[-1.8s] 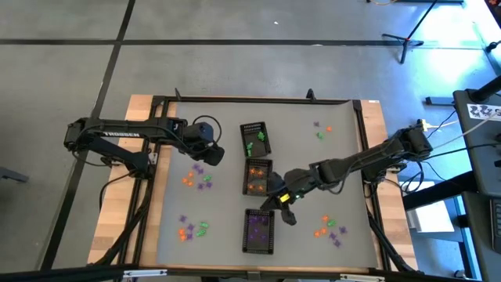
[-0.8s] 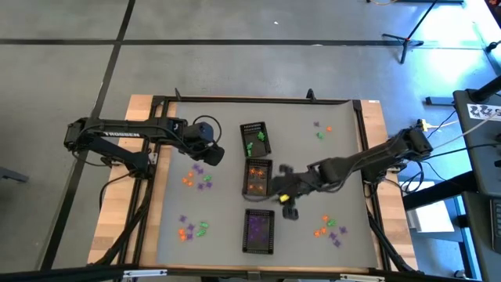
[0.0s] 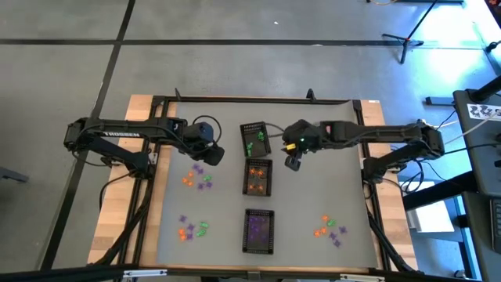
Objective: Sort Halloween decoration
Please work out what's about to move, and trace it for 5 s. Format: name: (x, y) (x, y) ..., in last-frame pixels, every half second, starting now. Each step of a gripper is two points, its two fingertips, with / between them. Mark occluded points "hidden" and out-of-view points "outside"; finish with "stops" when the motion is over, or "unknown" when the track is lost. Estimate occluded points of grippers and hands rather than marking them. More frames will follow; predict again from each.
green toy decoration: hidden hidden hidden hidden (307, 128) (280, 128) (263, 131) (255, 135) (247, 140) stops
robot's left gripper: (212, 159)/(217, 161) (212, 159)/(217, 161) (212, 159)/(217, 161) (212, 159)/(217, 161) (212, 159)/(217, 161) (212, 159)/(217, 161) (212, 159)/(217, 161) (212, 159)/(217, 161) (212, 159)/(217, 161) (213, 150)/(217, 153) (226, 142)/(228, 148)
robot's right gripper: (282, 149)/(284, 144) (314, 132)/(317, 130) (323, 132)/(327, 131) (318, 137)/(321, 135) (312, 132)/(313, 132) (274, 132)/(275, 131) (260, 131)/(261, 129) (255, 138)/(258, 131) (266, 143)/(268, 136) (294, 139)/(298, 135) (300, 139)/(305, 135)

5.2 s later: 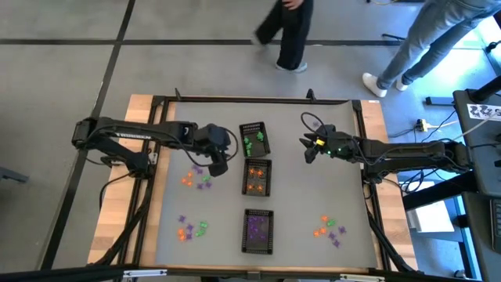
orange toy pumpkin: (325, 219) (325, 219) (325, 219) hidden hidden hidden hidden hidden hidden hidden (254, 146)
robot's left gripper: (228, 150)/(230, 156) (224, 159)/(225, 165) (230, 162)/(230, 167) (230, 184)/(230, 190) (231, 203)/(230, 210) (232, 211)/(231, 217) (233, 210)/(232, 216) (237, 198)/(237, 205) (232, 182)/(233, 188) (228, 162)/(230, 168) (222, 136)/(224, 141)
robot's right gripper: (300, 139)/(304, 135) (295, 149)/(298, 145) (296, 179)/(298, 172) (310, 214)/(311, 207) (323, 221)/(326, 215) (323, 221)/(326, 214) (320, 206)/(321, 205) (298, 168)/(299, 167) (267, 137)/(268, 136) (261, 135)/(263, 130) (303, 117)/(310, 111)

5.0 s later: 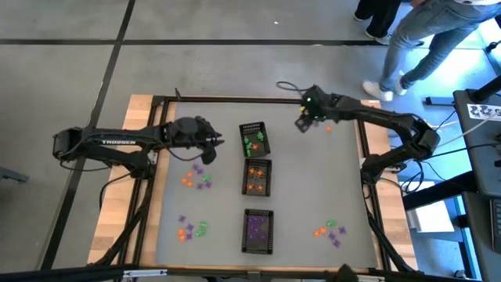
orange toy pumpkin: (254, 146) (254, 146) (254, 146) (255, 146) hidden hidden hidden hidden (251, 180) stops
robot's right gripper: (303, 117)/(310, 111) (281, 124)/(284, 116) (257, 140)/(259, 131) (255, 150)/(256, 142) (255, 149)/(255, 144) (252, 139)/(252, 139) (253, 137)/(253, 137) (254, 180)/(254, 180) (256, 176)/(256, 168) (284, 141)/(286, 136) (322, 126)/(326, 124)

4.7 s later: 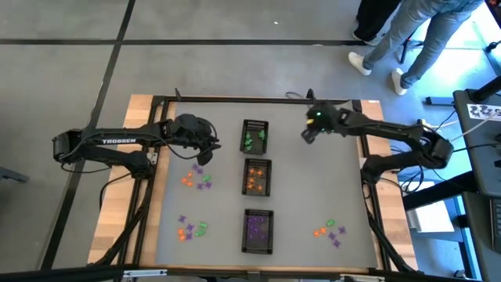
orange toy pumpkin: hidden hidden hidden hidden hidden hidden (276, 161) (266, 168) stops
purple toy spider: hidden hidden hidden hidden (316, 124) (308, 125) hidden (297, 125) hidden hidden hidden
robot's right gripper: (307, 126)/(310, 122) (324, 126)/(329, 124) (326, 126)/(330, 124) (329, 131)/(334, 130) (325, 131)/(328, 130) (319, 130)/(319, 129) (282, 149)/(282, 149) (263, 170)/(263, 170) (270, 157)/(272, 150) (291, 124)/(296, 119) (294, 130)/(299, 126)

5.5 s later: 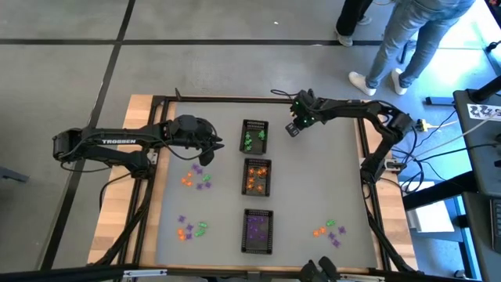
purple toy spider: hidden hidden (297, 125) (297, 125) hidden hidden hidden hidden hidden hidden (259, 230)
robot's left gripper: (223, 141)/(224, 146) (223, 141)/(224, 146) (223, 141)/(224, 146) (223, 144)/(225, 149) (225, 159)/(226, 165) (224, 160)/(226, 165) (224, 160)/(226, 165) (224, 160)/(226, 165) (224, 160)/(225, 165) (224, 161)/(226, 166) (228, 180)/(229, 185)
robot's right gripper: (296, 124)/(296, 124) (281, 128)/(281, 128) (257, 162)/(257, 162) (263, 171)/(263, 171) (289, 132)/(289, 132) (292, 124)/(298, 118) (295, 129)/(299, 125) (296, 129)/(296, 128) (268, 174)/(268, 174) (259, 226)/(258, 223) (264, 229)/(263, 219)

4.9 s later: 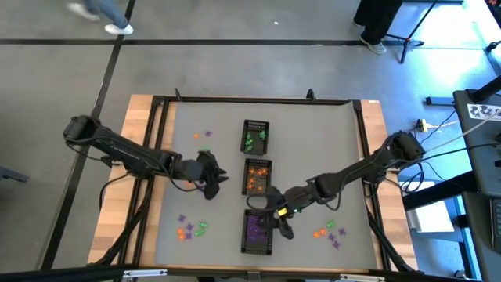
robot's left gripper: (227, 174)/(228, 179) (232, 211)/(231, 217) (231, 242)/(228, 250) (219, 250)/(218, 257) (215, 233)/(215, 240) (208, 226)/(208, 231) (202, 222)/(203, 227) (201, 224)/(201, 230) (205, 222)/(205, 228) (203, 225)/(205, 230) (210, 225)/(212, 231)
robot's right gripper: (261, 229)/(259, 219) (280, 257)/(278, 248) (304, 259)/(302, 249) (301, 257)/(299, 247) (298, 257)/(297, 247) (295, 252)/(294, 242) (291, 247)/(291, 238) stops

